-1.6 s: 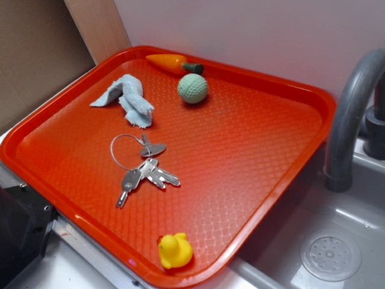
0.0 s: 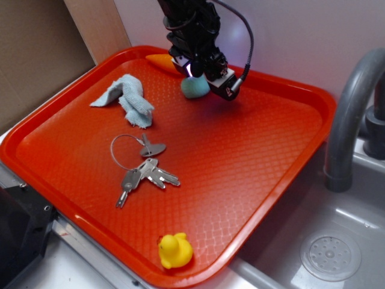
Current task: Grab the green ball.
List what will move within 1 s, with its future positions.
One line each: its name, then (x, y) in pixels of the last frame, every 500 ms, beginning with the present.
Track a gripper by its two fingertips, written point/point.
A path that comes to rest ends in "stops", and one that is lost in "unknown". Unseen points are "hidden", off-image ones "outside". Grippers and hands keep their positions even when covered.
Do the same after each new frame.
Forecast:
green ball: (196, 84) (169, 81) (125, 60)
robot's right gripper: (194, 71)/(223, 84) (167, 83)/(187, 93) (122, 53)/(140, 61)

